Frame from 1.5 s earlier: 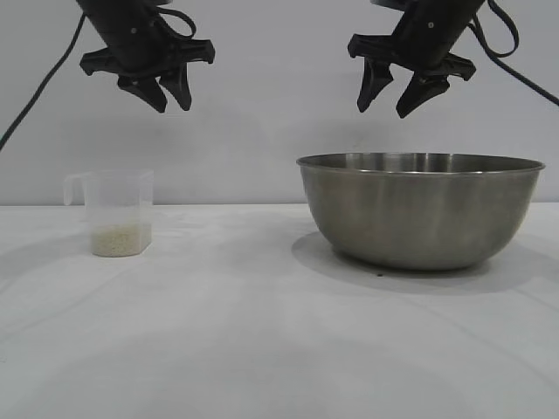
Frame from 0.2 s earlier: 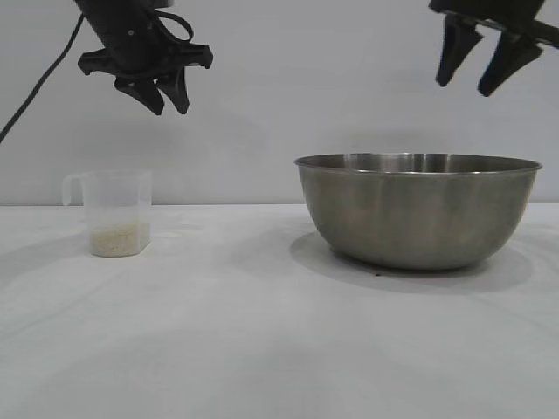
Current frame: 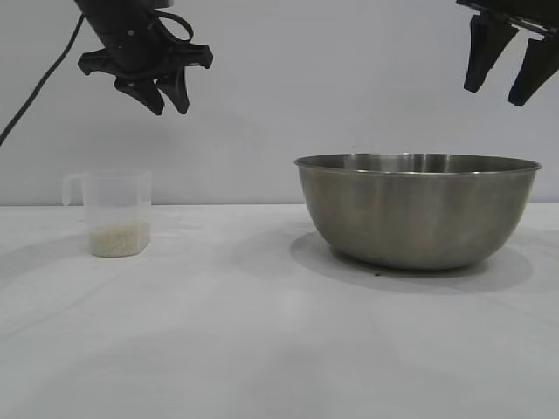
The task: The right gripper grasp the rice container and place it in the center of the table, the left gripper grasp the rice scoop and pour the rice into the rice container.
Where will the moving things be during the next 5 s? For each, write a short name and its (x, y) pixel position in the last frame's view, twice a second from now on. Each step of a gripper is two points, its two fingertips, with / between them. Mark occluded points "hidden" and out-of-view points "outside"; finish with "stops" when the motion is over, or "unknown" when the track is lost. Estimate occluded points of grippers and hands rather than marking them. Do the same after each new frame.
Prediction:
stainless steel bowl: (418, 209) (418, 209) (418, 209) (418, 209) (397, 213) (366, 208) (359, 209) stops
right gripper: (470, 90)/(515, 104) (476, 124)/(524, 140) (482, 159)/(533, 175) (498, 183)/(528, 189) (482, 185)/(501, 185) (452, 182)/(467, 181) (429, 157)/(480, 176) (464, 53)/(523, 66) outside outside outside

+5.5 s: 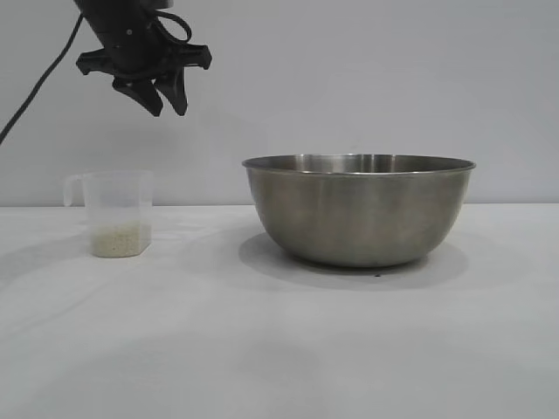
clear plastic measuring cup: (115, 213) (115, 213) (115, 213) (115, 213) (115, 213) (115, 213) (115, 213) (115, 213) (130, 210) (145, 188) (230, 69)
left gripper: (156, 115)/(182, 114) (149, 39)/(174, 38) (114, 3)/(142, 6) (70, 71)/(66, 42) (42, 157)/(47, 127) (53, 219)/(62, 193) (79, 215)/(85, 200) (98, 210)/(102, 198) (119, 195)/(122, 183) (145, 172)/(149, 158) (216, 63)/(224, 32)

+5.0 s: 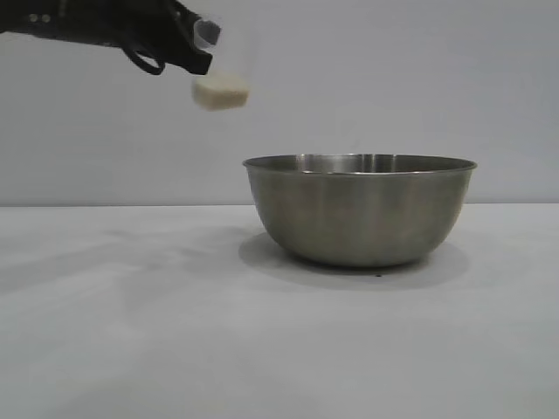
clear plastic measuring cup: (224, 68) (299, 77) (319, 135) (344, 153) (332, 133) (254, 87) (149, 123) (130, 165) (126, 200) (117, 216) (117, 216)
left gripper: (208, 65)/(217, 33) (309, 38)/(312, 24) (349, 99)/(356, 90) (384, 124)/(393, 115) (366, 109)/(374, 98) (268, 73)/(275, 61) (154, 93)/(157, 79) (130, 136)/(133, 123) (128, 173)/(131, 161) (105, 200)/(109, 184) (66, 194)/(72, 163)

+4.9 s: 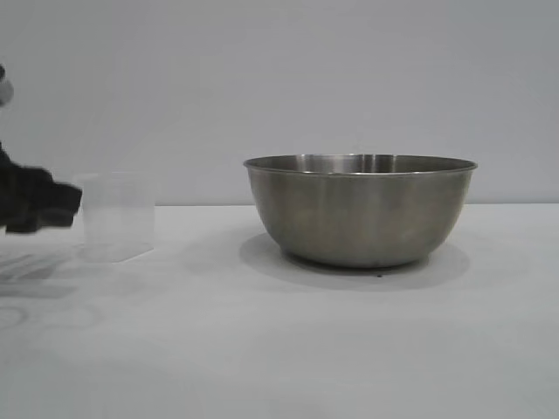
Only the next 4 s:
left gripper: (71, 221)/(80, 194) (50, 108)/(47, 65) outside outside outside outside outside outside outside

